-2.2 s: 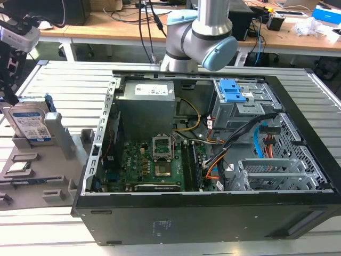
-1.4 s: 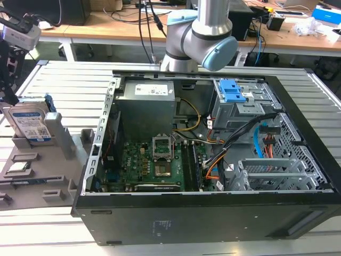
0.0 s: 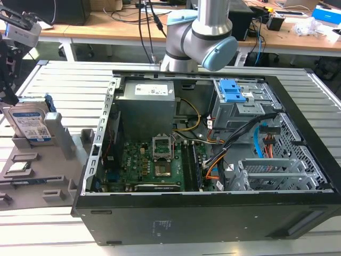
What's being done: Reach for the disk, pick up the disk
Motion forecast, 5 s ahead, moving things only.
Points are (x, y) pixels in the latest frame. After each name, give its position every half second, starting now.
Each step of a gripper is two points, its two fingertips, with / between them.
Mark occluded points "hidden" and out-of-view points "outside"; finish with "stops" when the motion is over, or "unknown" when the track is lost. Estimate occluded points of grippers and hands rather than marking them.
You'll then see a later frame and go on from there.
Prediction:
gripper: (10, 96)/(10, 96) (10, 96)/(10, 96) (10, 96)/(9, 97) (10, 97)/(9, 97) (9, 97)/(9, 97) (9, 97)/(9, 97) (9, 97)/(9, 97) (9, 97)/(9, 97) (14, 90)/(4, 103) (15, 87)/(1, 105) (16, 85)/(2, 103)

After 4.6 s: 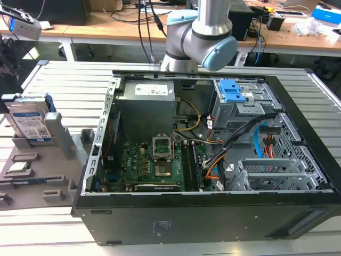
gripper: (15, 87)/(1, 105) (17, 84)/(3, 102) (19, 81)/(6, 97) (19, 84)/(6, 100) (19, 86)/(6, 102) (18, 90)/(6, 106) (19, 92)/(9, 108) (20, 94)/(11, 110) (21, 96)/(12, 112) (21, 96)/(12, 112) (20, 100)/(15, 110)

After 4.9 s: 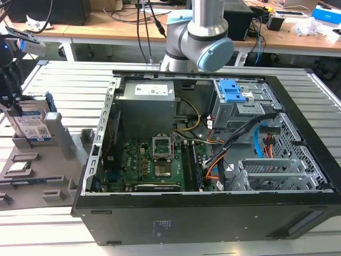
hard disk in blue caddy: (32, 120) (32, 120) (32, 119) (32, 119) (32, 119) (32, 118) (32, 117) (30, 114) (28, 111) (26, 108) (25, 105)
gripper: (21, 99)/(14, 111) (20, 101)/(16, 109) (20, 101)/(16, 109) (20, 101)/(16, 109) (20, 101)/(16, 109) (20, 101)/(16, 109) (18, 99)/(14, 106) (17, 96)/(12, 104) (15, 93)/(11, 101) (13, 89)/(8, 97) (11, 87)/(6, 94)

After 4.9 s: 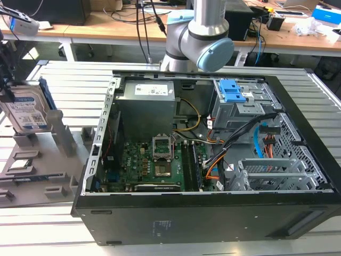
hard disk in blue caddy: (25, 106) (24, 103) (22, 100) (21, 97) (20, 94) (18, 91) (16, 86) (14, 83) (13, 79) (11, 75) (9, 72)
gripper: (12, 87)/(7, 95) (10, 84)/(5, 92) (8, 81)/(3, 89) (6, 77)/(1, 85) (4, 73)/outside (2, 69)/outside outside outside outside outside outside

